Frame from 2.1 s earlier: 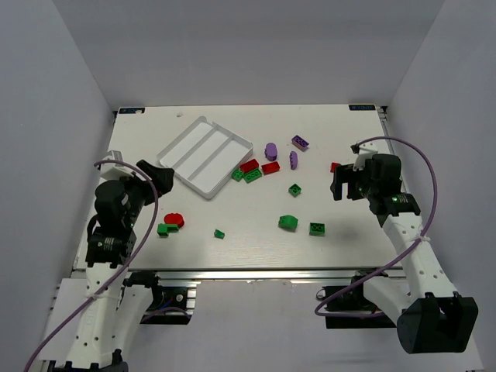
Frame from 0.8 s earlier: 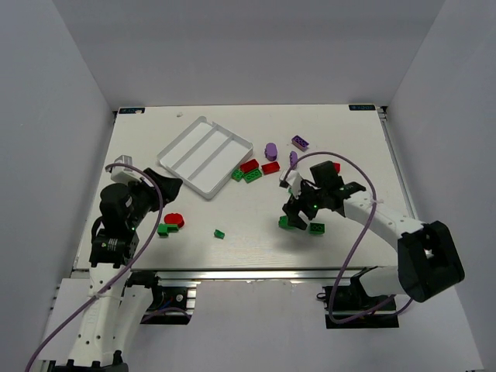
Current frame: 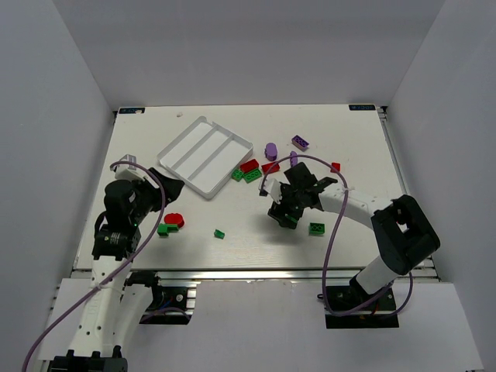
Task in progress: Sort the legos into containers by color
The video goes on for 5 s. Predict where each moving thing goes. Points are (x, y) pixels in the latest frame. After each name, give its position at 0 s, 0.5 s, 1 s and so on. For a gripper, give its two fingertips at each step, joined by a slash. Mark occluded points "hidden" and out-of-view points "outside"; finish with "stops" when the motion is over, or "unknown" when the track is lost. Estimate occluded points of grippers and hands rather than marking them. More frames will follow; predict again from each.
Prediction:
green square brick: hidden hidden hidden hidden (255, 127) (254, 128) (253, 131) (252, 133) (252, 136) (252, 138) (243, 138)
green curved brick: (290, 222) (290, 221) (285, 216) (264, 186) (255, 130) (252, 119) (251, 122) (250, 124) stops
robot's left gripper: (168, 189)/(183, 181) (168, 190)/(183, 183) (169, 190)/(183, 183) (184, 175)/(193, 170) (212, 158)/(218, 161) (241, 142)/(248, 144) (245, 137)/(250, 140) (246, 138)/(251, 140) (249, 139)/(253, 140) stops
robot's right gripper: (281, 225)/(286, 207) (282, 226)/(287, 209) (282, 221)/(284, 213) (247, 178)/(250, 170) (249, 118)/(252, 118) (248, 116)/(249, 119) (247, 121)/(248, 123) (246, 120)/(247, 122) (244, 124)/(245, 126) stops

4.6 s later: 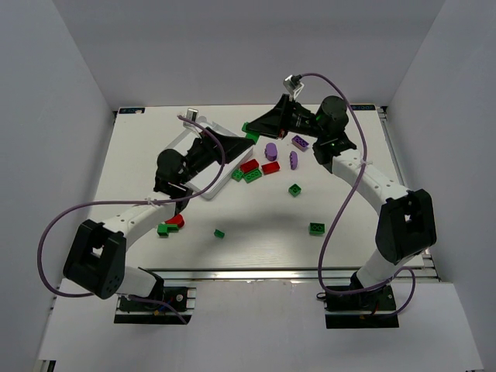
green square brick: (252, 139) (239, 138) (226, 138) (217, 146) (213, 167) stops
green curved brick: (250, 129) (252, 125) (254, 122) (259, 123) (265, 131) (248, 141) (227, 152) hidden hidden (227, 164) (227, 164)
robot's left gripper: (252, 139)/(253, 140) (250, 141)/(251, 142) (238, 143)/(240, 143) (207, 150)/(214, 145) (209, 175)/(218, 171) (194, 161)/(212, 153) (164, 191)/(187, 179) (156, 205)/(180, 193) (161, 211)/(186, 204) (161, 214)/(186, 213) (164, 216)/(188, 217)
robot's right gripper: (245, 126)/(245, 128) (245, 127)/(245, 127) (248, 118)/(249, 119) (257, 125)/(262, 124) (262, 132)/(267, 129) (240, 146)/(245, 141) (222, 160)/(227, 154) (219, 163)/(228, 152) (230, 157)/(239, 141) (249, 185)/(255, 165) (253, 184)/(261, 165)

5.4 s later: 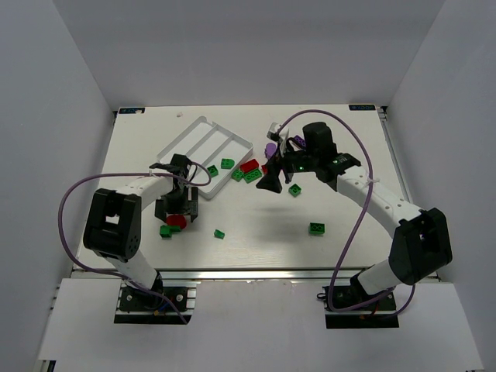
red rounded brick: (177, 222) (179, 222) (179, 223) (180, 223) (186, 212) (209, 182) (224, 165) (226, 162) (227, 162) (227, 161) (221, 158)
long flat green brick: (171, 229) (173, 229) (174, 229) (174, 229) (181, 218) (208, 189) (232, 174) (239, 172) hidden hidden hidden
small green brick: (165, 232) (167, 232) (168, 233) (168, 232) (175, 222) (203, 195) (222, 183) hidden hidden hidden hidden
robot's left gripper: (166, 221)/(190, 220) (169, 221)/(189, 220) (167, 223)/(191, 222) (169, 224)/(190, 224) (174, 214)/(193, 213) (210, 176)/(222, 164) (227, 166)/(233, 151) (229, 166)/(234, 150) (230, 166)/(233, 150) (230, 166)/(232, 150) (219, 163)/(221, 146)
robot's right gripper: (256, 185)/(264, 166) (256, 185)/(265, 167) (257, 186)/(265, 168) (258, 185)/(267, 167) (259, 188)/(267, 172) (240, 198)/(254, 189) (222, 180)/(240, 170) (224, 176)/(237, 169) (225, 176)/(232, 171) (227, 176)/(234, 171) (231, 174)/(237, 169)

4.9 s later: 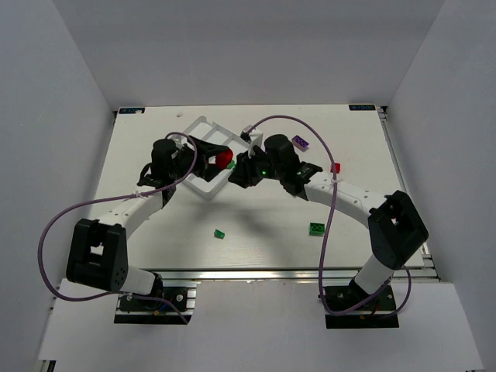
red rounded brick: (224, 158) (215, 158) (207, 158) (198, 157) stops
long flat green brick: hidden hidden hidden (251, 176) (258, 189) (255, 197) (252, 193) (253, 178) (250, 177) (249, 177) (247, 180)
small green brick: hidden hidden hidden hidden (258, 190) hidden (250, 199) (251, 185) (247, 183) hidden hidden
robot's left gripper: (226, 165)/(228, 148) (210, 152)/(215, 137) (187, 159)/(200, 148) (186, 163)/(202, 152) (183, 159)/(202, 147) (206, 164)/(222, 157) (229, 183)/(245, 180) (235, 181)/(247, 178) (238, 177)/(247, 173) (239, 184)/(248, 176) (242, 184)/(251, 173)
robot's right gripper: (229, 178)/(235, 173) (232, 175)/(239, 170) (244, 174)/(251, 169) (247, 174)/(253, 169) (246, 176)/(251, 170) (255, 203)/(255, 191) (249, 206)/(248, 194) (244, 206)/(243, 196) (243, 194)/(243, 185) (241, 185)/(242, 176) (241, 185)/(242, 175)

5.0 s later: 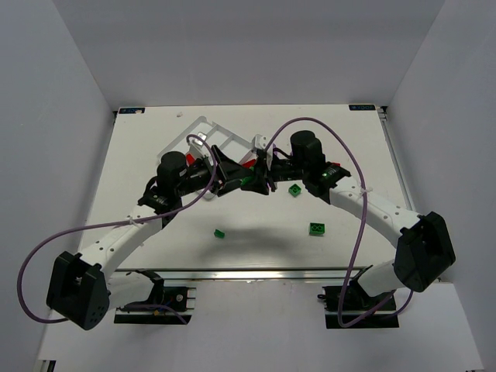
long flat green brick: (246, 180) (246, 181) (246, 181) (248, 180) (249, 178) (249, 178) (249, 178) (242, 179) (225, 176) (206, 171) (206, 185)
small green brick: hidden hidden (246, 185) (247, 186) (247, 187) (247, 187) (247, 187) (250, 186) (255, 186) (258, 187) (251, 180)
robot's left gripper: (244, 182)/(252, 172) (244, 184)/(253, 174) (245, 183)/(252, 174) (245, 182)/(253, 174) (245, 183)/(253, 175) (245, 184)/(253, 176) (245, 184)/(253, 176) (238, 182)/(246, 174) (211, 171)/(221, 162) (195, 172)/(209, 163) (195, 175)/(214, 164)
robot's right gripper: (240, 187)/(241, 177) (240, 188)/(241, 178) (240, 190)/(241, 180) (239, 195)/(242, 175) (248, 200)/(250, 180) (247, 199)/(249, 181) (246, 193)/(247, 183) (248, 194)/(249, 184) (252, 196)/(253, 186) (255, 197)/(257, 187) (255, 194)/(257, 184)

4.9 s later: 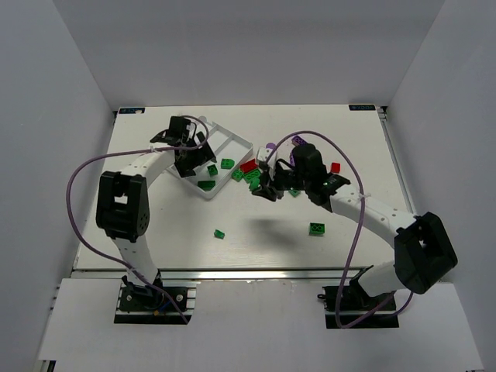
small green brick: (255, 184) (229, 157) hidden hidden (237, 157) stops
small green brick: (219, 234) (219, 234) (219, 234) (219, 234) (219, 234) (219, 234) (221, 220) (223, 199) (225, 179) (216, 165) (222, 172)
robot's left gripper: (195, 172)/(215, 161) (166, 167)/(187, 156) (164, 199)/(184, 186) (181, 212)/(196, 200) (201, 226)/(216, 214) (206, 235)/(221, 218) (211, 239)/(224, 226) (217, 233)/(219, 231) (220, 176)/(224, 174) (210, 161)/(214, 160) (208, 160)/(223, 156)
robot's right gripper: (252, 191)/(254, 182) (226, 163)/(232, 157) (223, 160)/(234, 154) (227, 161)/(238, 148) (264, 187)/(273, 170) (280, 183)/(295, 168) (286, 183)/(302, 169) (288, 184)/(303, 171) (300, 179)/(301, 178) (304, 183)/(308, 180) (304, 192)/(317, 182)

